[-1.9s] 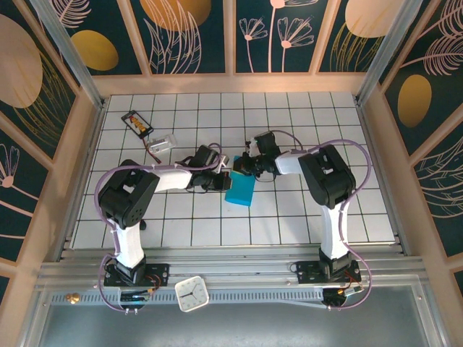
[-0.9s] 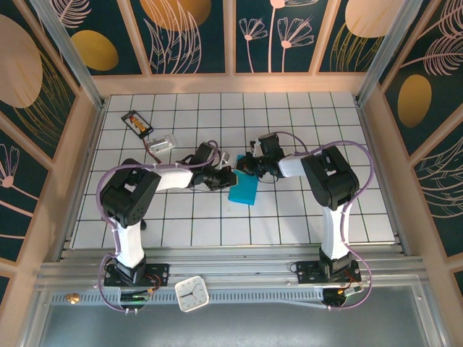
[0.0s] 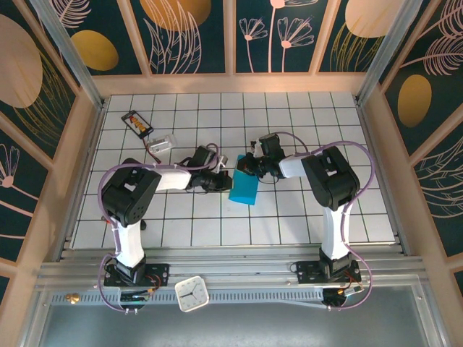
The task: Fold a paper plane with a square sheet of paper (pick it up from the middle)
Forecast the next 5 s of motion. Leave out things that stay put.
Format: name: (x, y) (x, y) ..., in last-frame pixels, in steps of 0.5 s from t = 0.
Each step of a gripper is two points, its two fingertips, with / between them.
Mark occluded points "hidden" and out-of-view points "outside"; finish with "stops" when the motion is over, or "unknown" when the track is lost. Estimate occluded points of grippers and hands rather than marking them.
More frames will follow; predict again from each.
robot's left gripper: (231, 187)/(232, 187) (229, 199)/(229, 199) (236, 188)/(236, 188) (235, 191)/(235, 191) (233, 197)/(233, 197) (231, 206)/(231, 206) (239, 182)/(239, 182) (235, 187)/(236, 187) stops

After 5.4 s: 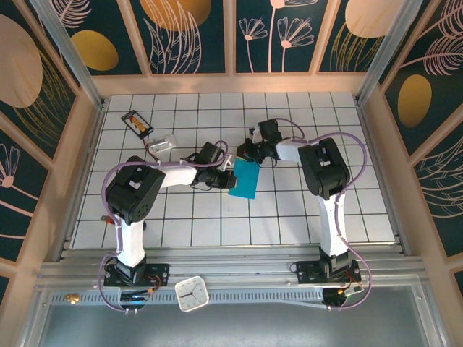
blue paper sheet: (245, 173) (245, 173) (245, 173) (245, 173) (244, 178) (242, 184) stops
robot's left gripper: (233, 185)/(233, 185) (233, 185)/(233, 185) (233, 185)/(233, 185) (233, 184)/(233, 184) (231, 193)/(233, 193) (231, 197)/(232, 197) (231, 197)/(231, 197) (231, 196)/(231, 196) (231, 195)/(231, 195) (231, 193)/(231, 193) (230, 197)/(236, 193)
robot's right gripper: (237, 155)/(237, 155) (238, 151)/(238, 151) (241, 143)/(241, 143) (248, 144)/(249, 144) (246, 153)/(246, 153) (236, 159)/(237, 159) (227, 170)/(227, 170) (228, 169)/(228, 169) (230, 164)/(230, 164) (232, 156)/(232, 156) (259, 145)/(260, 145)

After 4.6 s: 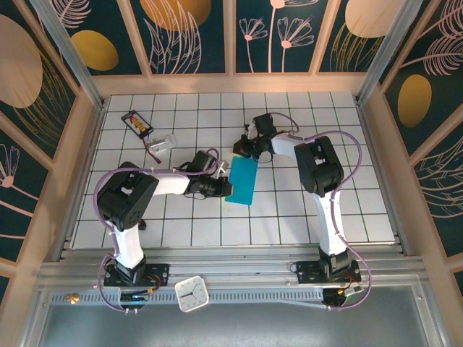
robot's left gripper: (231, 193)/(231, 193) (230, 195)/(237, 191) (237, 186)/(237, 186) (233, 192)/(233, 192) (233, 192)/(233, 192) (233, 192)/(233, 192) (233, 192)/(233, 192) (233, 192)/(234, 192) (232, 191)/(238, 189) (229, 192)/(241, 197) (233, 189)/(247, 202)
robot's right gripper: (233, 152)/(234, 152) (261, 149)/(263, 149) (247, 196)/(253, 198) (246, 199)/(253, 202) (246, 200)/(253, 203) (245, 200)/(250, 202) (246, 195)/(250, 197) (249, 193)/(251, 194) (250, 190)/(250, 191) (249, 186)/(249, 187) (248, 186)/(248, 187)

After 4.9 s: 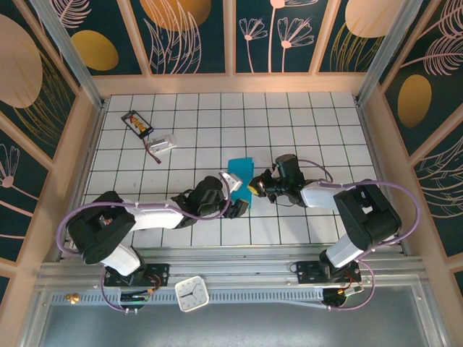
blue paper sheet: (239, 183) (239, 183) (238, 184) (243, 186) (248, 189) (253, 192) stops
robot's left gripper: (232, 190)/(246, 202) (238, 187)/(248, 200) (241, 190)/(245, 195) (244, 192)/(244, 193) (253, 197)/(253, 197) (258, 202)/(259, 202) (254, 196)/(254, 196) (252, 192)/(252, 192) (250, 193)/(250, 193) stops
robot's right gripper: (248, 186)/(249, 187) (248, 186)/(248, 187) (248, 186)/(248, 187) (248, 186)/(249, 187) (262, 169)/(266, 174) (258, 174)/(260, 176) stops

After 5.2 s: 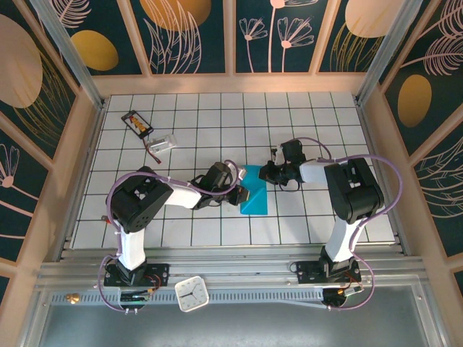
robot's right gripper: (259, 177)/(261, 178) (259, 177)/(261, 178) (259, 177)/(261, 178) (258, 175)/(261, 176) (261, 181)/(262, 181) (256, 205)/(256, 205) (257, 206)/(257, 206) (258, 204)/(258, 204) (246, 201)/(247, 201) (245, 203)/(245, 203) (246, 205)/(246, 205)

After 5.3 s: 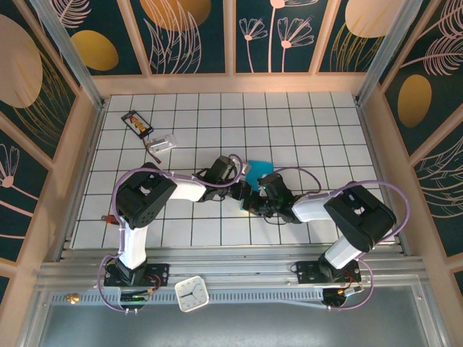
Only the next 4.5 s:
robot's left gripper: (250, 191)/(250, 191) (249, 191)/(249, 191) (249, 191)/(249, 191) (249, 191)/(249, 191) (249, 191)/(249, 191) (249, 191)/(249, 191) (249, 191)/(249, 191) (247, 190)/(248, 190) (235, 190)/(243, 192) (253, 190)/(253, 190)
robot's right gripper: (243, 206)/(243, 206) (240, 210)/(241, 210) (257, 192)/(257, 192) (257, 189)/(257, 189) (262, 188)/(262, 188) (263, 185)/(263, 185) (259, 186)/(259, 186) stops

